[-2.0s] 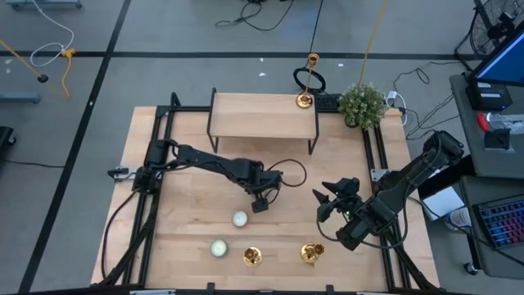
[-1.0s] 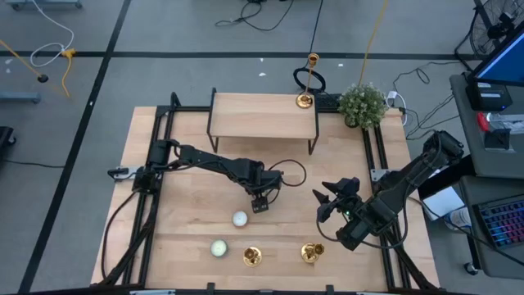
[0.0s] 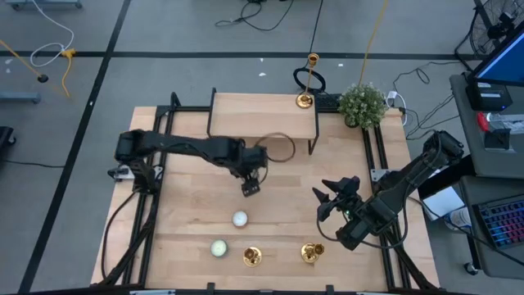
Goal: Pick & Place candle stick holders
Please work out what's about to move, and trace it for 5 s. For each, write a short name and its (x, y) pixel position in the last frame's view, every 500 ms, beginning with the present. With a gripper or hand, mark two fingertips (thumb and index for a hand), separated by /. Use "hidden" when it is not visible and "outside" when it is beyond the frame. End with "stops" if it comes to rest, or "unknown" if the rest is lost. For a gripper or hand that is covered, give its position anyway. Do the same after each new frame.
cream candle in dark tin: hidden hidden hidden (224, 112) (223, 104) (223, 100) (224, 98) stops
robot's left gripper: (250, 168)/(255, 183) (232, 142)/(240, 154) (222, 128)/(230, 139) (224, 107)/(233, 119) (222, 99)/(230, 111) (221, 94)/(228, 106) (225, 95)/(232, 107) (223, 92)/(230, 104) (223, 91)/(230, 103) (221, 90)/(230, 104) (225, 76)/(234, 90)
robot's right gripper: (313, 187)/(322, 181) (308, 187)/(316, 180) (301, 188)/(309, 181) (296, 187)/(304, 179) (293, 187)/(301, 179) stops

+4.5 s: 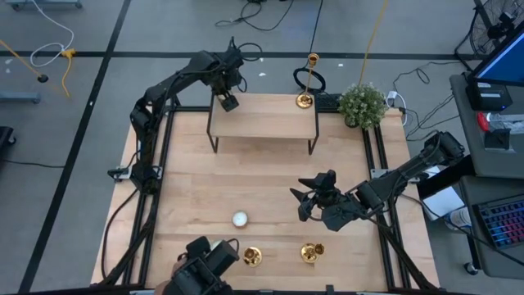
human hand: (194, 280)/(182, 260) (196, 277)/(182, 256) (196, 275)/(182, 252) (196, 268)/(178, 247) (197, 269)/(180, 249) (201, 272)/(187, 252) outside outside outside outside outside
robot's left gripper: (221, 90)/(230, 104) (224, 78)/(234, 92) (222, 65)/(229, 72) (223, 77)/(223, 77) (224, 78)/(224, 78) (229, 85)/(229, 85) (231, 76)/(231, 76) (233, 76)/(233, 76) (234, 146)/(234, 146) (229, 209)/(229, 209) (210, 218)/(210, 218)
robot's right gripper: (290, 188)/(298, 180) (290, 187)/(298, 179) (290, 186)/(298, 178) (289, 184)/(297, 176) (288, 183)/(296, 176) (288, 184)/(295, 176) (288, 184)/(295, 176) (288, 183)/(295, 175) (290, 182)/(297, 173) (297, 176)/(302, 168) (298, 177)/(303, 168)

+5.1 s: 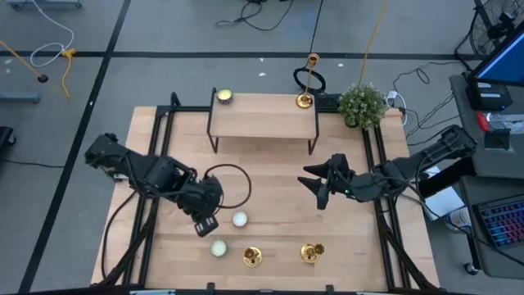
medium gold candlestick holder: (312, 252) (312, 252) (312, 252) (312, 252) (312, 252) (312, 252) (312, 252) (312, 253) (311, 253) (303, 242) (292, 243)
robot's left gripper: (210, 215)/(210, 215) (228, 191)/(228, 191) (232, 186)/(232, 186) (231, 184)/(231, 184) (231, 184)/(232, 184) (233, 179)/(233, 179) (234, 181)/(234, 181) (234, 180)/(234, 180) (237, 178)/(237, 179) (238, 176)/(238, 176) (246, 185)/(247, 185)
robot's right gripper: (298, 177)/(303, 168) (299, 176)/(301, 166) (335, 207)/(329, 197) (350, 234)/(346, 221) (339, 259)/(336, 246) (319, 258)/(317, 245) (313, 257)/(312, 246) (313, 255)/(312, 248) (313, 255)/(313, 255) (304, 243)/(304, 243) (301, 228)/(301, 228)

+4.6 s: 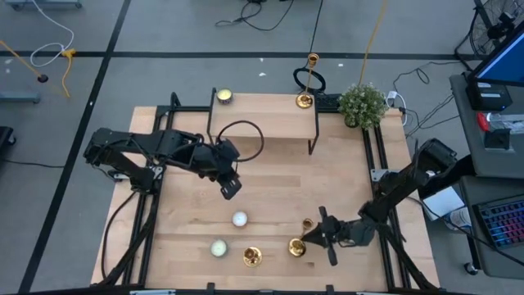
medium gold candlestick holder: (300, 239) (290, 244) (280, 250) (279, 251) (279, 252) (279, 252) (279, 251) (279, 251) (280, 242) (282, 229) (288, 203)
robot's left gripper: (240, 176)/(240, 176) (247, 183)/(247, 184) (247, 182)/(247, 183) (247, 183)/(247, 183) (246, 187)/(246, 187) (245, 189)/(245, 190) (243, 190)/(243, 191) (240, 190)/(240, 191) (240, 191)/(240, 191) (243, 179)/(243, 179) (241, 154)/(241, 154)
robot's right gripper: (302, 239)/(302, 239) (303, 226)/(303, 226) (306, 230)/(306, 230) (303, 249)/(302, 241) (284, 254)/(283, 238) (281, 253)/(280, 239) (280, 252)/(279, 239) (278, 251)/(277, 244) (275, 250)/(275, 249) (273, 239)/(273, 239) (287, 192)/(287, 192)

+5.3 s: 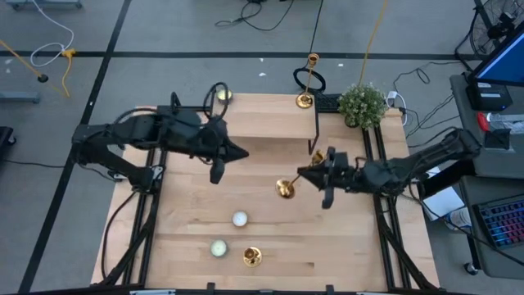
medium gold candlestick holder: (297, 177) (302, 146) (289, 116) (285, 107) (283, 111) (285, 110) (286, 109) (287, 108) (294, 109) (300, 107) (306, 105)
robot's left gripper: (250, 155)/(251, 155) (264, 132)/(264, 133) (267, 111)/(267, 112) (272, 109)/(272, 115) (279, 111)/(280, 122) (284, 113)/(284, 122) (283, 118)/(283, 125) (279, 114)/(280, 120) (275, 115)/(276, 122) (267, 102)/(269, 110) (267, 103)/(268, 110)
robot's right gripper: (298, 168)/(298, 168) (300, 138)/(301, 137) (285, 108)/(286, 108) (282, 102)/(282, 101) (280, 104)/(281, 104) (279, 111)/(280, 110) (276, 114)/(276, 113) (284, 102)/(284, 102) (294, 102)/(294, 101) (300, 97)/(301, 96) (306, 97)/(306, 97)

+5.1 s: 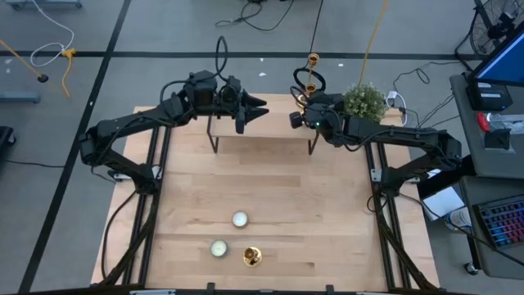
robot's right gripper: (307, 97)/(308, 97) (309, 98)/(310, 98) (306, 97)/(306, 97) (306, 97)/(306, 97) (307, 97)/(307, 97) (307, 98)/(309, 98) (306, 98)/(309, 97) (304, 98)/(311, 97) (303, 102)/(310, 100) (303, 108)/(311, 106) (305, 124)/(312, 121)

